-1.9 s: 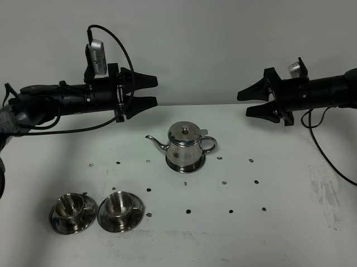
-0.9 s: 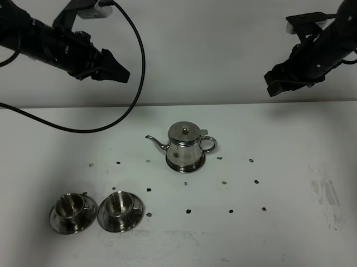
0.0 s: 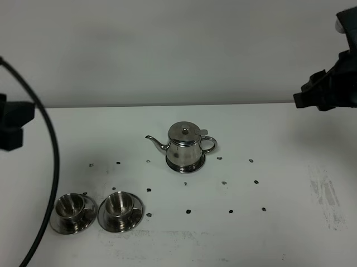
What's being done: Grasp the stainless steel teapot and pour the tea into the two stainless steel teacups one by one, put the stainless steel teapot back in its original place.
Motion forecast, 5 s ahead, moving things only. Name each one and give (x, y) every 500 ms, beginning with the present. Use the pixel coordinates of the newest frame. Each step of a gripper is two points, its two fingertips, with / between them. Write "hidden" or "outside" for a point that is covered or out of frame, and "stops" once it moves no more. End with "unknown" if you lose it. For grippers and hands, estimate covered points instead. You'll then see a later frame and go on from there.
right gripper: (302, 88)/(296, 101) (303, 113)/(299, 131) (274, 121)/(272, 144) (273, 125)/(271, 147) (273, 129)/(270, 151) (265, 131)/(261, 151) (238, 116)/(228, 132) (218, 104)/(205, 116) (210, 109)/(198, 119) (207, 122)/(196, 132) (207, 136)/(196, 147)

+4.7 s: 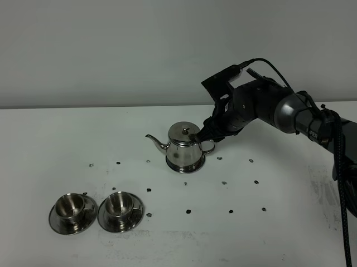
right gripper: (206, 126)/(196, 138) (207, 141)/(196, 152) (208, 155)/(196, 166) (217, 143)/(210, 155) (223, 139)/(214, 153) (211, 158)/(202, 172) (200, 165)/(190, 180) (203, 164)/(191, 178) (196, 148)/(179, 156) (190, 142)/(166, 144) (191, 144)/(165, 143)

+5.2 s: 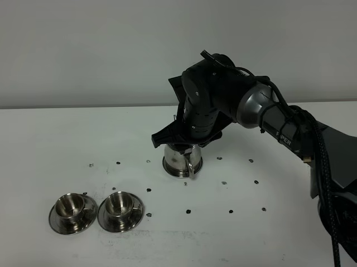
stainless steel teapot: (182, 149) (182, 149) (182, 149) (182, 148) (183, 145) (183, 144) (182, 136) (170, 133) (143, 153) (116, 173) (94, 170)
right gripper: (191, 144)/(165, 142) (192, 148)/(166, 146) (193, 152)/(167, 150) (194, 155)/(173, 154) (196, 157)/(181, 158) (197, 158)/(189, 160) (198, 152)/(192, 154) (191, 148)/(186, 151) (170, 162)/(166, 167) (149, 175)/(147, 182) (126, 166)/(127, 172)

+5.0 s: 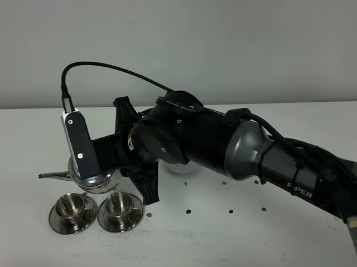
stainless steel teapot: (93, 170) (94, 168) (96, 166) (97, 164) (99, 165) (102, 168) (105, 169) (104, 167) stops
right gripper: (124, 165)/(126, 171) (124, 160)/(127, 167) (124, 156)/(128, 162) (125, 152)/(128, 158) (125, 152)/(129, 158) (127, 153)/(131, 159) (128, 153)/(132, 158) (126, 150)/(131, 155) (125, 149)/(130, 154) stops

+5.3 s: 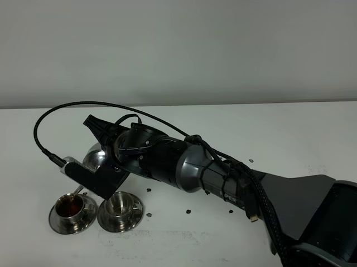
stainless steel teapot: (103, 165) (102, 165) (101, 166) (61, 191) (50, 222) (62, 254) (73, 229) (111, 213) (140, 193) (147, 180) (148, 177)
right gripper: (124, 148)/(129, 152) (126, 152)/(130, 157) (127, 155)/(131, 161) (93, 184)/(94, 191) (83, 221)/(82, 228) (91, 257)/(88, 263) (104, 230)/(101, 236) (141, 211)/(140, 218) (166, 189)/(168, 195) (171, 171)/(174, 177) (171, 165)/(176, 170)

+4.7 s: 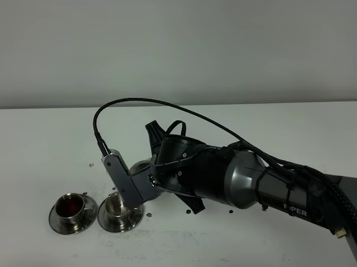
stainless steel teapot: (147, 179) (150, 177) (155, 177) (156, 174) (157, 171) (157, 170) (157, 170) (157, 170) (155, 175) (148, 187) (142, 197)
right gripper: (171, 167)/(175, 173) (173, 165)/(178, 170) (177, 163)/(182, 167) (177, 158)/(182, 163) (177, 156)/(182, 160) (177, 155)/(182, 159) (177, 155)/(182, 159) (177, 155)/(182, 159) (177, 162)/(181, 166) (175, 179)/(177, 185) (174, 194)/(174, 201)

